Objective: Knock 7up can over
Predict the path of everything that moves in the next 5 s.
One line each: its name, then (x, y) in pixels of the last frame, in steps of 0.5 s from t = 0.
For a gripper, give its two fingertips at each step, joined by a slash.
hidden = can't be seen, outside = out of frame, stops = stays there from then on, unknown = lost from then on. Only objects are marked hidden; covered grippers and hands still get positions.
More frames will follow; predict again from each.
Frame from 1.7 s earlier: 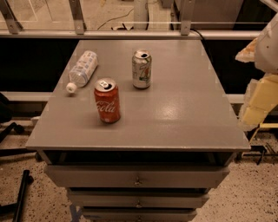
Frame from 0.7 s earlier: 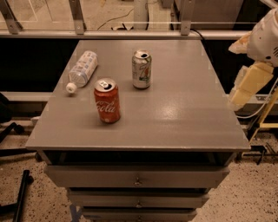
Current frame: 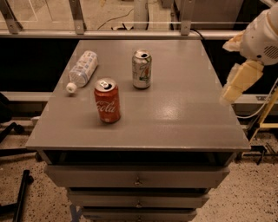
robot gripper: (223, 103)/(224, 46) (203, 88)/(205, 37) (183, 74)/(187, 27) (163, 72)/(169, 29) (151, 75)/(158, 35) (145, 77)/(154, 39) (146, 77)/(157, 39) (143, 76)/(154, 40) (139, 76)/(150, 41) (134, 72)/(142, 49) (136, 69)/(142, 51)

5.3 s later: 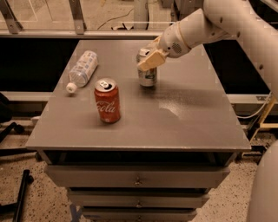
silver 7up can: (147, 67) (156, 69) (166, 70) (171, 72) (166, 74) (162, 76) (159, 78) (157, 77) (156, 77) (156, 77) (156, 75)
robot gripper: (139, 67)/(145, 50) (148, 70)/(152, 53) (157, 73)/(160, 56) (160, 76)/(162, 58) (153, 80)/(155, 62) (148, 83)/(149, 66) (144, 87)/(146, 68) (142, 88)/(144, 69) (142, 88)/(143, 69) (143, 90)/(143, 67) (145, 95)/(140, 61)

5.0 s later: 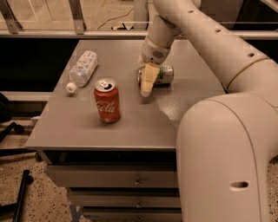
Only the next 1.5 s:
robot gripper: (145, 95)/(140, 61) (147, 94)/(142, 60) (155, 91)/(152, 57) (167, 86)/(165, 51)

